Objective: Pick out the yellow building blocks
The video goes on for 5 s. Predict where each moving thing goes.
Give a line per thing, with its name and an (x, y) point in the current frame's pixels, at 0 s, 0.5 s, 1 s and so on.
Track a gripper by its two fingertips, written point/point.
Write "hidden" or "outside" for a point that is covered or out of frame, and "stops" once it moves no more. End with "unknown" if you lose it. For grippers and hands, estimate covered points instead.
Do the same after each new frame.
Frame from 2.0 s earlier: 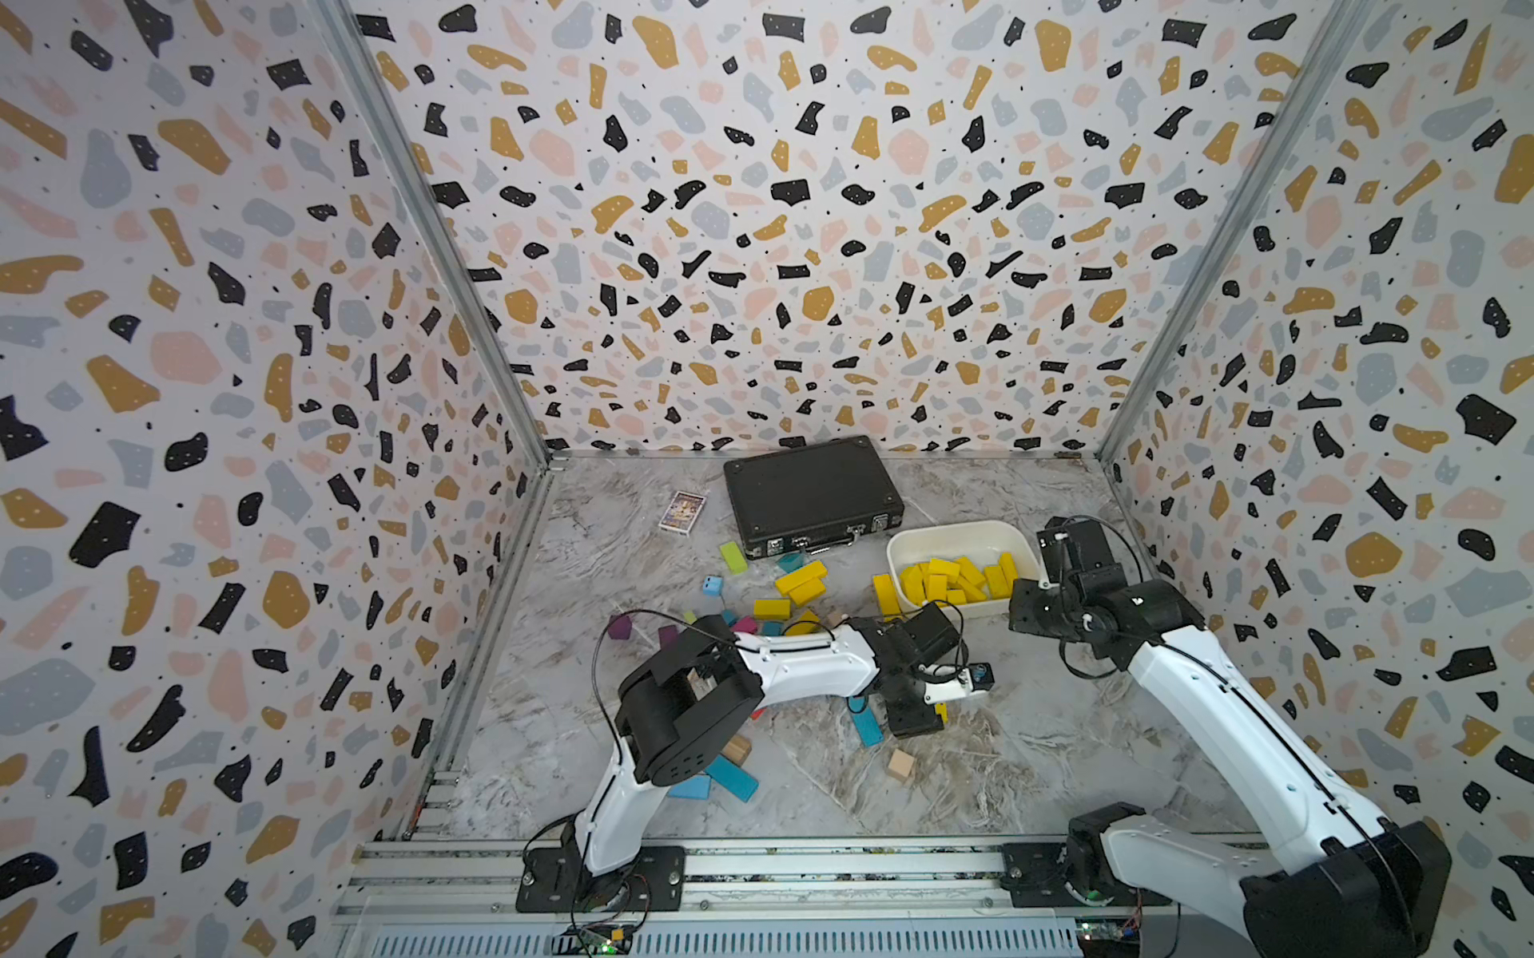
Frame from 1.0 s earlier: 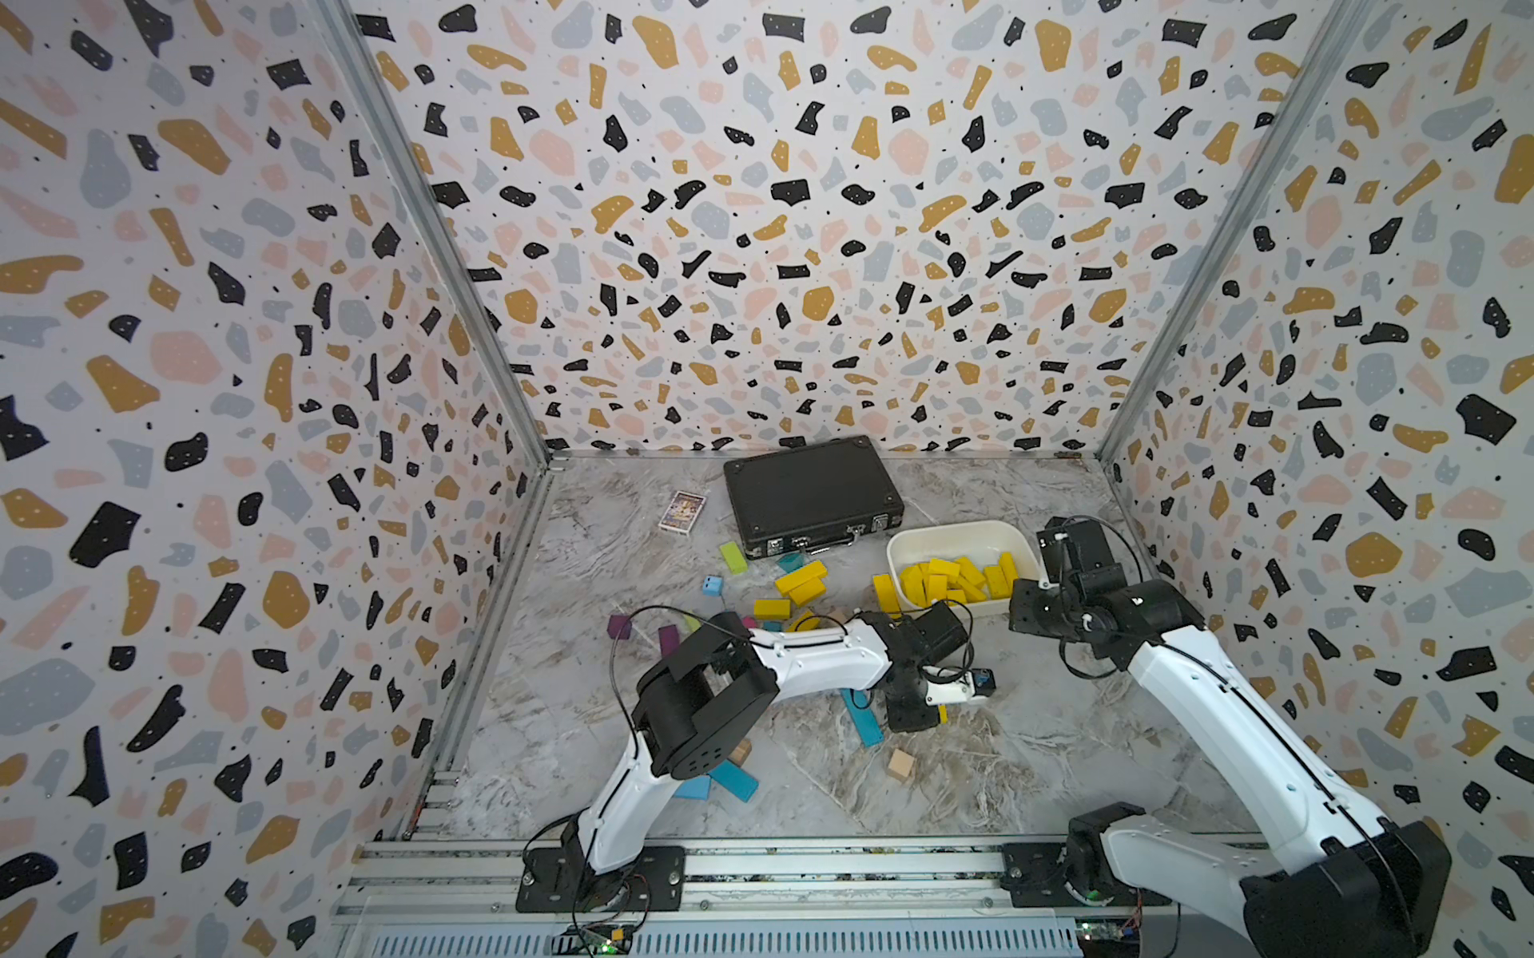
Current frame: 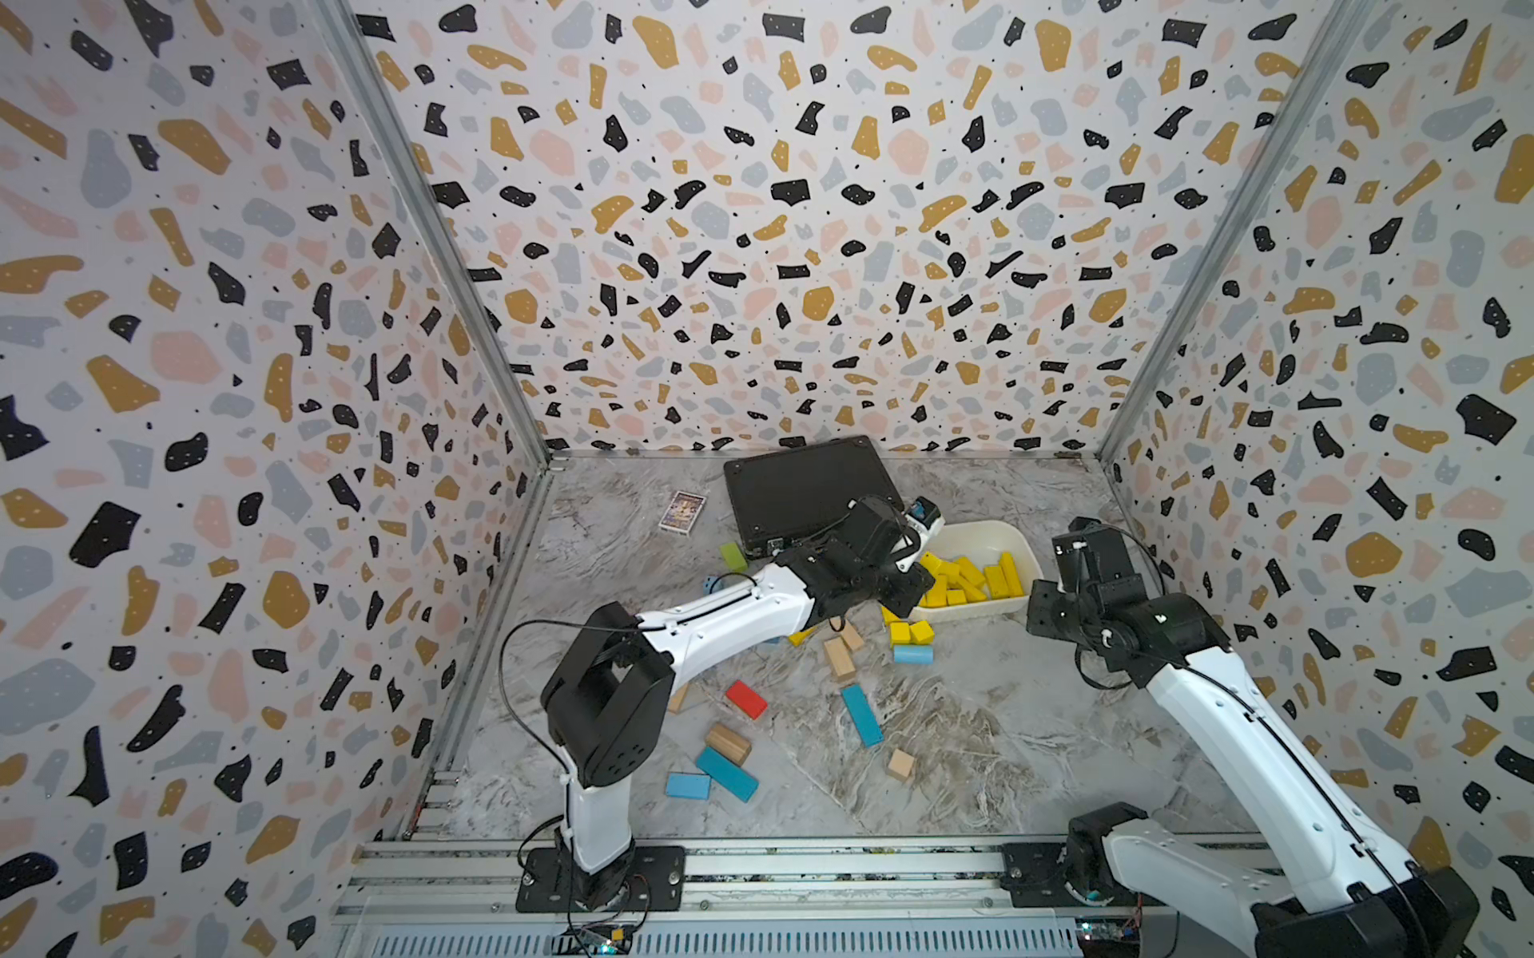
yellow cube: (923, 632) (923, 632) (923, 632) (923, 632) (923, 632) (923, 632) hidden hidden hidden hidden (968, 589)
left gripper: (928, 572)/(916, 594) (929, 571)/(920, 592) (928, 568)/(920, 592) (911, 554)/(898, 578) (857, 571)/(838, 592) (820, 589)/(799, 608) (813, 589)/(791, 608) (808, 590)/(786, 609) (803, 593)/(781, 612) (791, 599)/(769, 618) (786, 599)/(765, 618)
right gripper: (1028, 608)/(1033, 630) (1028, 608)/(1033, 630) (1025, 609)/(1030, 630) (1002, 613)/(1008, 635) (954, 620)/(963, 640) (920, 624)/(935, 644) (913, 627)/(928, 643) (915, 621)/(930, 636) (934, 606)/(949, 623) (956, 580)/(971, 592) (964, 577)/(983, 592)

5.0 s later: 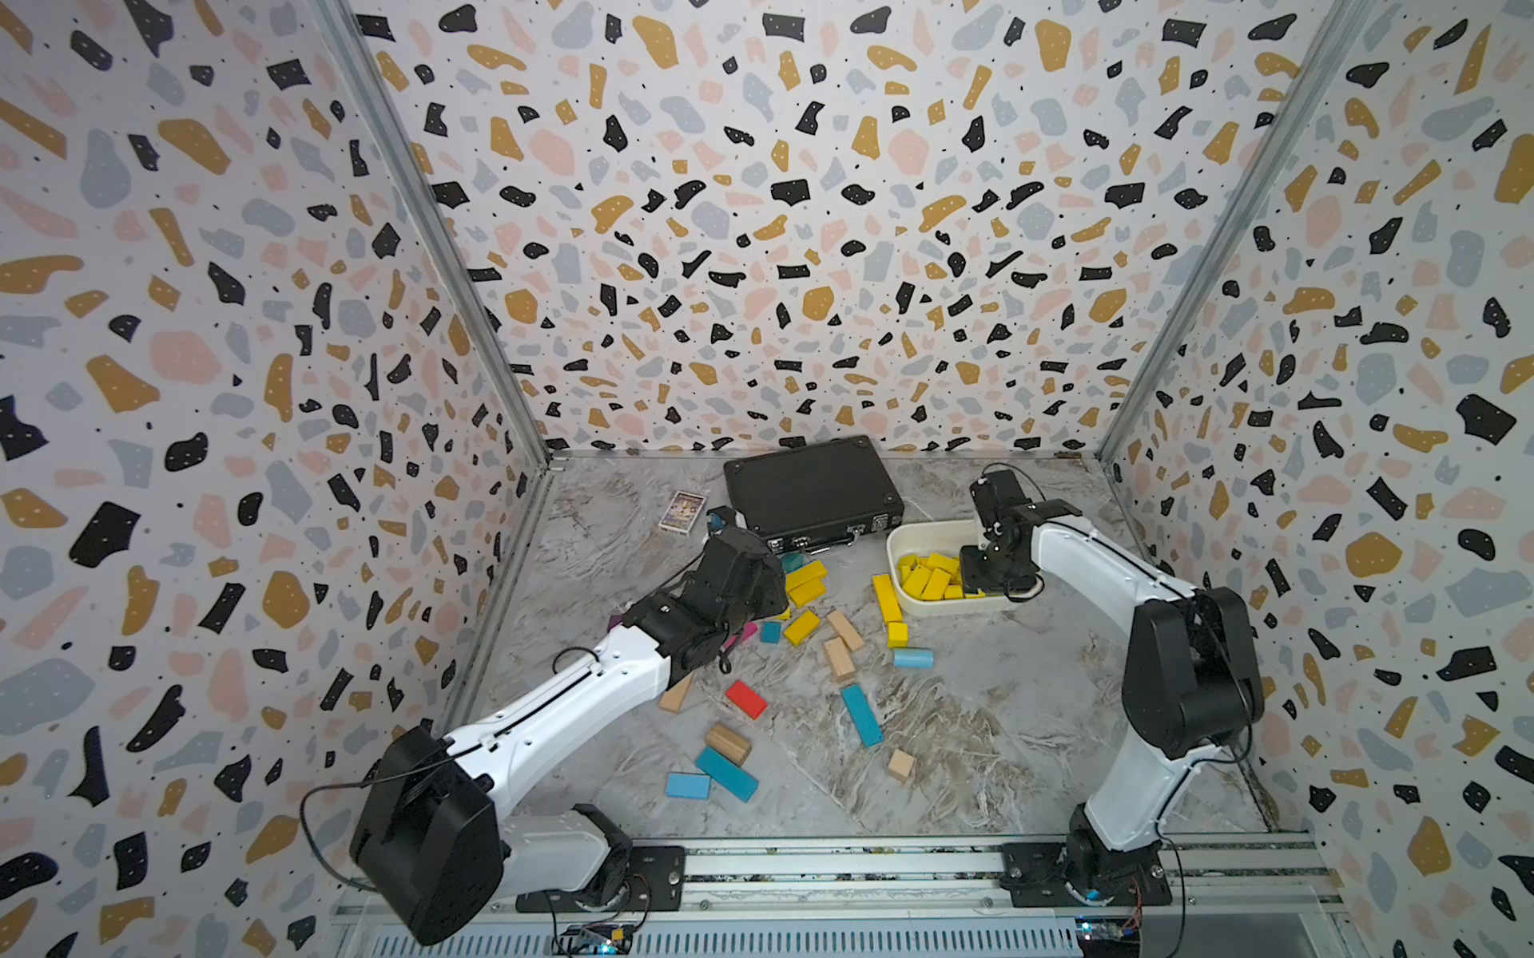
yellow cube: (896, 635) hidden (896, 635) (896, 636) hidden (992, 582) stops
right gripper: (964, 577)/(983, 592) (887, 632)/(908, 647) (882, 632)/(910, 642) (883, 632)/(909, 638) (899, 612)/(918, 621) (952, 583)/(970, 592) (979, 572)/(1002, 581) (989, 571)/(1010, 583) (999, 576)/(1016, 591) (1003, 586)/(1018, 601) (1007, 594)/(1021, 611)

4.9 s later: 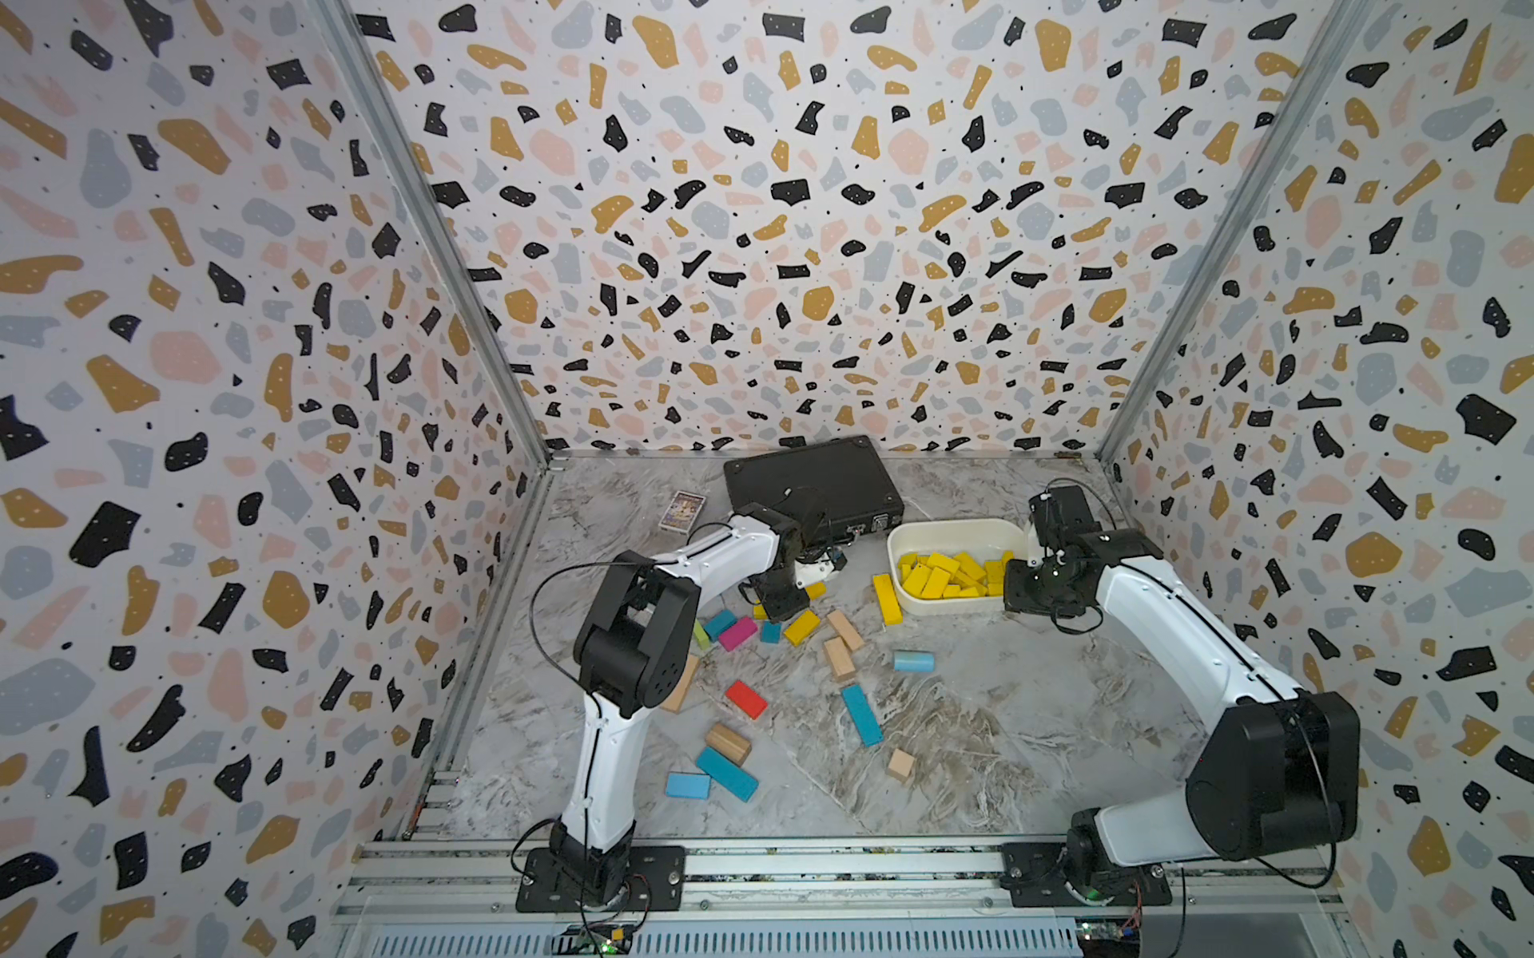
short yellow block: (769, 608) (769, 608) (769, 608) (769, 608) hidden (899, 566) (914, 573) hidden hidden hidden hidden
left gripper: (793, 604)/(767, 618) (791, 603)/(768, 617) (788, 602)/(769, 616) (796, 577)/(779, 593) (847, 544)/(833, 563) (902, 550)/(890, 570) (909, 552)/(896, 572) (847, 567)/(830, 587) (749, 595)/(726, 612) (739, 608)/(715, 624) (741, 613)/(717, 630)
right gripper: (1007, 594)/(1021, 611) (1007, 594)/(1022, 611) (1008, 594)/(1023, 611) (1009, 593)/(1023, 610) (1011, 592)/(1026, 608) (1015, 596)/(1030, 613) (1016, 599)/(1031, 616) (961, 599)/(978, 615) (868, 599)/(891, 613) (863, 603)/(893, 601) (867, 606)/(902, 595)

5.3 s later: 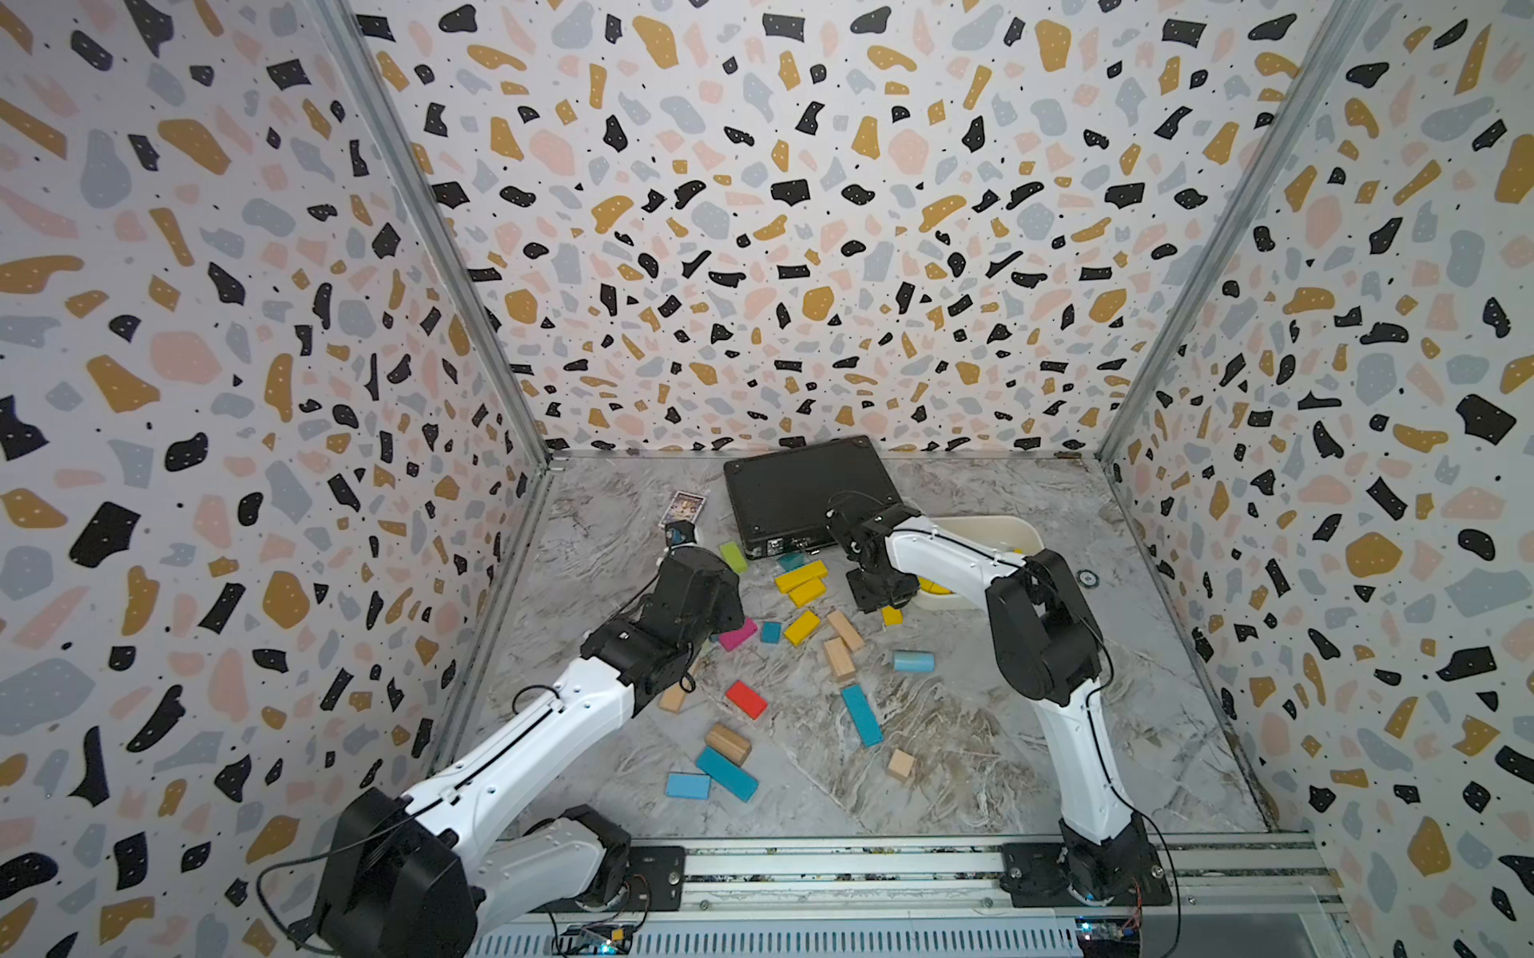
long yellow block: (887, 599) (884, 599) (877, 592) (924, 564) (998, 562) (994, 570) (992, 569) (990, 568) (990, 568) (990, 568) hidden
left gripper: (741, 613)/(717, 630) (741, 613)/(717, 630) (741, 613)/(717, 630) (741, 613)/(717, 630) (745, 616)/(721, 633) (763, 614)/(741, 631) (792, 605)/(772, 625) (816, 612)/(792, 633) stops
right gripper: (865, 606)/(904, 596) (866, 604)/(897, 596) (865, 595)/(889, 588) (908, 561)/(931, 560) (983, 554)/(1007, 558) (982, 562)/(1009, 568) (990, 566)/(1016, 575) (1005, 588)/(1022, 605) (1007, 592)/(1023, 608) (1008, 592)/(1025, 608) (970, 593)/(986, 610)

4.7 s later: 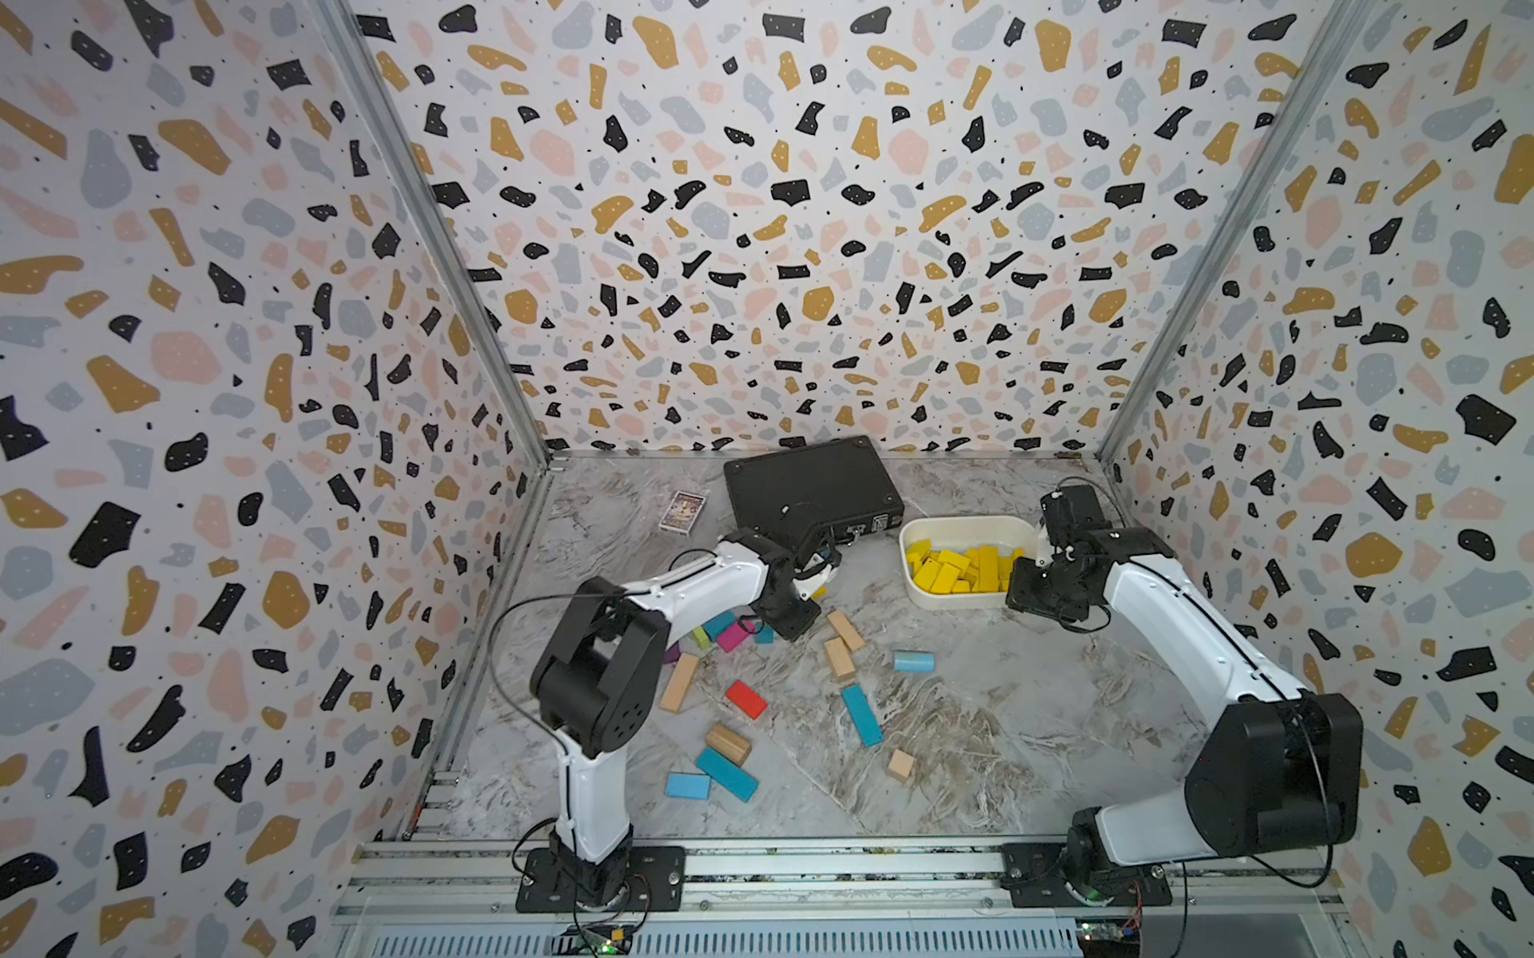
dark yellow block: hidden hidden hidden (832, 608) (846, 595) (920, 570) (978, 564) stops
left gripper: (813, 620)/(796, 637) (818, 615)/(805, 634) (824, 609)/(813, 631) (829, 604)/(822, 627) (824, 600)/(830, 627) (812, 588)/(820, 616) (806, 571)/(796, 602) (818, 572)/(801, 603) (825, 581)/(803, 609) stops
right gripper: (1009, 592)/(1026, 608) (950, 593)/(966, 611) (891, 595)/(906, 613) (832, 596)/(846, 616) (847, 583)/(859, 599) (920, 561)/(934, 574) (976, 556)/(996, 569) (989, 547)/(1007, 563) (1005, 558)/(1020, 575) stops

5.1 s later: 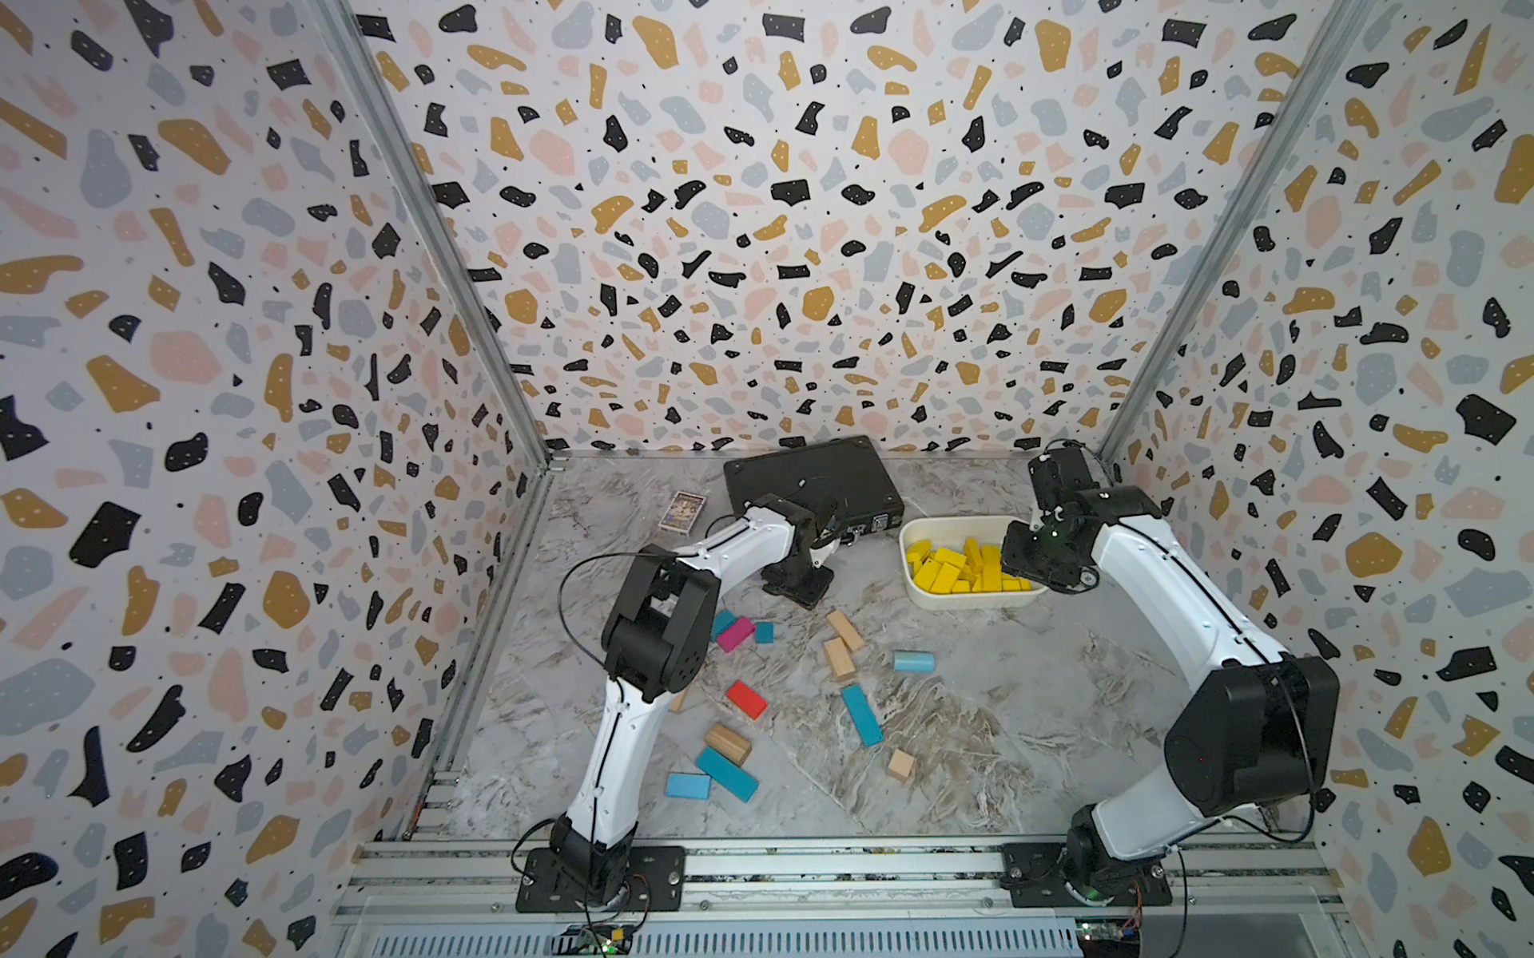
yellow rectangular block: hidden hidden (865, 599) (877, 596) (883, 590) (972, 570) (1016, 562) stops
left gripper: (825, 582)/(808, 604) (820, 589)/(803, 608) (860, 589)/(863, 613) (868, 592)/(872, 613) (866, 592)/(884, 617) (856, 585)/(848, 620) (840, 586)/(818, 621) (835, 583)/(814, 614) (826, 576)/(805, 606) stops
right gripper: (1002, 558)/(1016, 575) (1000, 558)/(1014, 575) (882, 565)/(908, 584) (877, 582)/(894, 596) (885, 574)/(900, 588) (968, 553)/(983, 568) (1004, 542)/(1023, 554) (994, 543)/(1019, 555) (1000, 543)/(1023, 558) (1010, 541)/(1028, 560) (1014, 541)/(1031, 560)

